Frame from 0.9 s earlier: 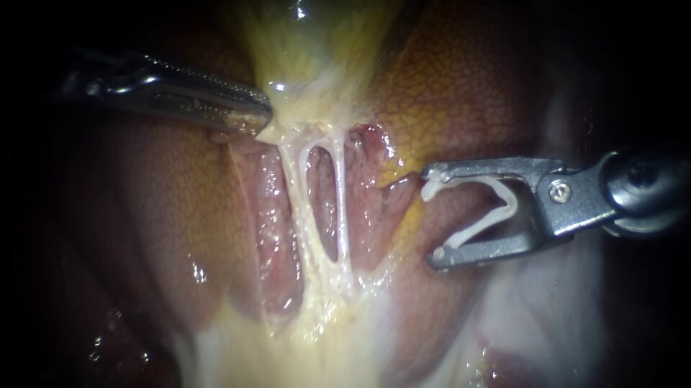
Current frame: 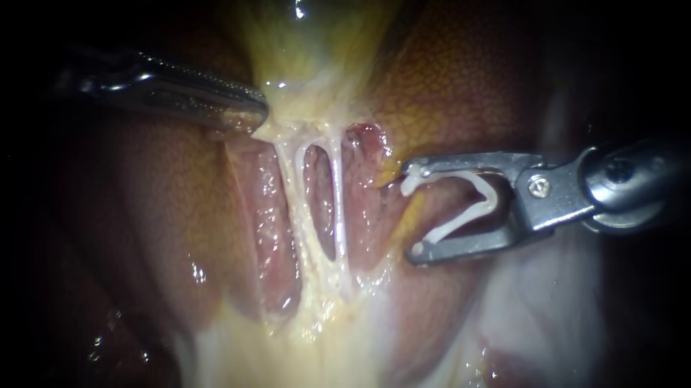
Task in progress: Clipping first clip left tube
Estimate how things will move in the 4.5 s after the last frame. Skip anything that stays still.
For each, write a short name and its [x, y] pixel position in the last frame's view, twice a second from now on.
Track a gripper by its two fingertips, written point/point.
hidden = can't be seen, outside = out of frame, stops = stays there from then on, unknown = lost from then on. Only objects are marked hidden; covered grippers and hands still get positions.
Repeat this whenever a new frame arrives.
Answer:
white surgical clip: [453, 205] [406, 220] [380, 234] [370, 239] [362, 245] [351, 251] [335, 269] [321, 289] [316, 288] [311, 288]
right gripper: [404, 169]/[409, 257] [361, 182]/[364, 267] [339, 206]/[341, 283] [330, 212]/[331, 290] [324, 219]/[326, 291] [317, 225]/[317, 297] [299, 247]/[305, 317] [278, 275]/[291, 337] [271, 280]/[278, 323] [264, 285]/[265, 310]

